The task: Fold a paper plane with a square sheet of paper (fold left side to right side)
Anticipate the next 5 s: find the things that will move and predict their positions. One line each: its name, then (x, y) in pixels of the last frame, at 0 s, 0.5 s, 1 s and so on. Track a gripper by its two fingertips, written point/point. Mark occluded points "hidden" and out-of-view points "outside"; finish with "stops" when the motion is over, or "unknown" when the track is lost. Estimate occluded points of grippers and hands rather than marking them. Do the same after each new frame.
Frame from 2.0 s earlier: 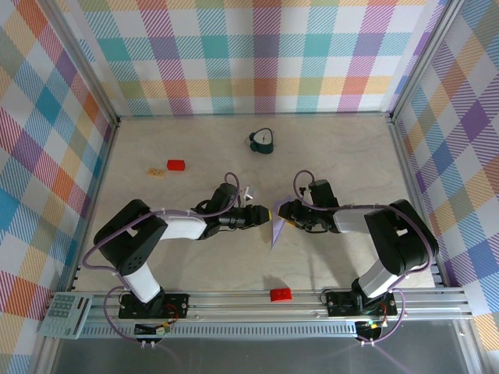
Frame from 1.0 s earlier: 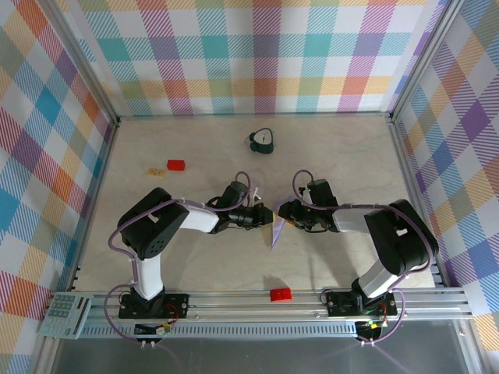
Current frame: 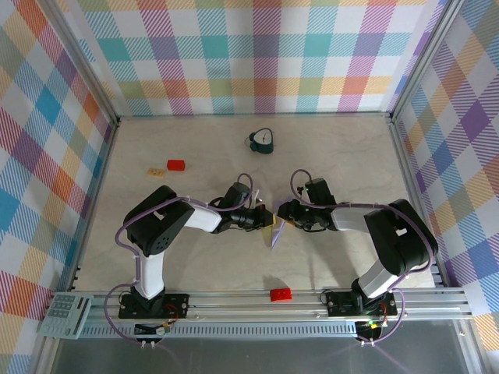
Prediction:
robot's left gripper: (275, 222)/(275, 222) (275, 223)/(276, 223) (275, 223)/(276, 223) (276, 223)/(276, 223) (276, 223)/(276, 223) (275, 223)/(275, 223) (275, 223)/(275, 223) (267, 218)/(271, 217) (279, 225)/(279, 225) (282, 233)/(282, 233) (279, 236)/(279, 236)

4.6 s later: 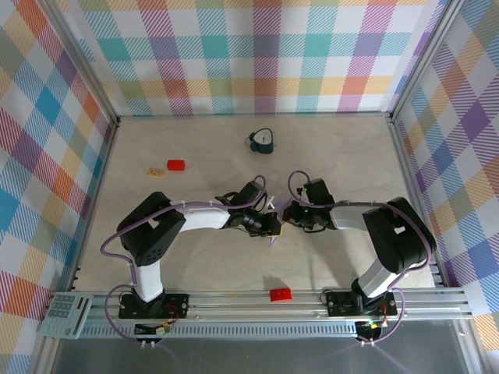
robot's left gripper: (281, 234)/(281, 234) (279, 236)/(279, 236) (279, 238)/(279, 238) (278, 240)/(279, 240) (273, 241)/(274, 241) stops
robot's right gripper: (284, 220)/(284, 220) (284, 220)/(284, 220) (284, 220)/(284, 220) (285, 218)/(285, 218) (283, 227)/(283, 227) (277, 229)/(277, 229) (277, 227)/(277, 227) (279, 225)/(279, 225) (283, 221)/(283, 221) (288, 215)/(288, 215) (291, 211)/(291, 211)

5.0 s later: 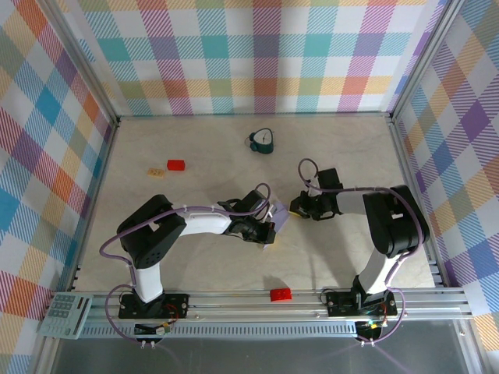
robot's left gripper: (272, 241)/(272, 241) (271, 241)/(271, 241) (271, 240)/(271, 240) (271, 240)/(271, 240) (270, 237)/(270, 237) (274, 236)/(274, 236) (269, 242)/(269, 242) (267, 244)/(267, 244) (265, 246)/(265, 246) stops
robot's right gripper: (291, 211)/(291, 211) (299, 203)/(299, 203) (303, 202)/(303, 202) (278, 222)/(278, 222) (273, 224)/(273, 224) stops

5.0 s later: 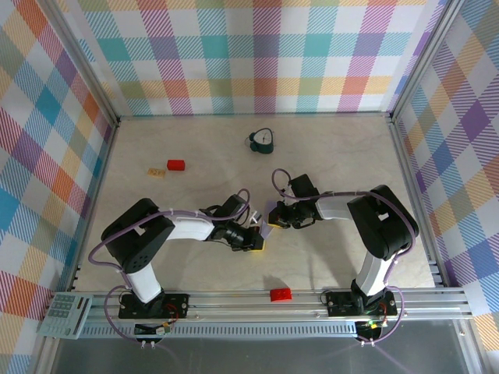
robot's left gripper: (263, 248)/(263, 248) (259, 252)/(259, 252) (266, 239)/(267, 239) (272, 236)/(272, 236) (271, 238)/(271, 238) (265, 244)/(266, 244) (260, 250)/(260, 250) (255, 252)/(256, 252) (262, 243)/(262, 243) (259, 247)/(259, 247) (259, 247)/(259, 247)

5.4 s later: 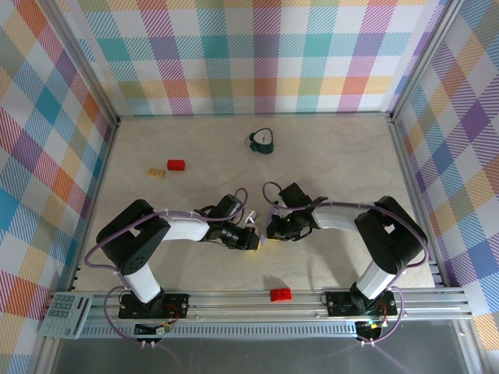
purple paper plane: (271, 220) (272, 220) (273, 218) (275, 210) (273, 204) (273, 203) (273, 203) (273, 203) (273, 203) (273, 203) (283, 199)
robot's left gripper: (259, 247)/(259, 247) (258, 247)/(259, 247) (259, 246)/(259, 246) (266, 230)/(266, 230) (264, 215)/(269, 215) (227, 201)/(243, 204) (211, 208)/(235, 213) (211, 209)/(235, 214) (208, 211)/(233, 215) (207, 209)/(231, 214) (200, 186)/(227, 200)
robot's right gripper: (269, 237)/(270, 237) (273, 235)/(273, 235) (285, 221)/(285, 221) (301, 221)/(307, 223) (301, 218)/(316, 223) (293, 214)/(314, 221) (278, 216)/(303, 219) (263, 207)/(286, 205) (269, 206)/(282, 204) (280, 205)/(280, 205) (295, 201)/(295, 201)

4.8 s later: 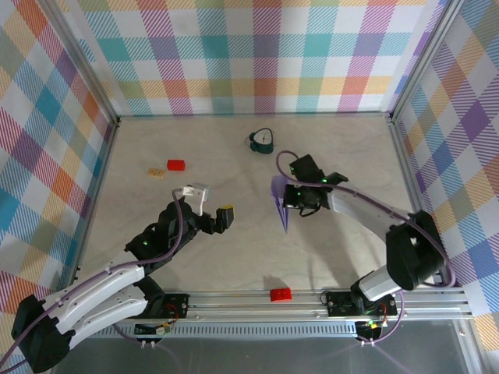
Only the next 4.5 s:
robot's left gripper: (203, 197)/(229, 206) (205, 185)/(229, 207) (220, 209)/(234, 236) (223, 211)/(236, 239) stops
robot's right gripper: (290, 201)/(290, 201) (293, 204)/(293, 204) (284, 203)/(284, 203) (280, 205)/(281, 205) (279, 204)/(282, 205) (280, 205)/(286, 206) (283, 200)/(292, 202) (273, 203)/(282, 203) (272, 206)/(279, 206) (274, 209)/(279, 209)

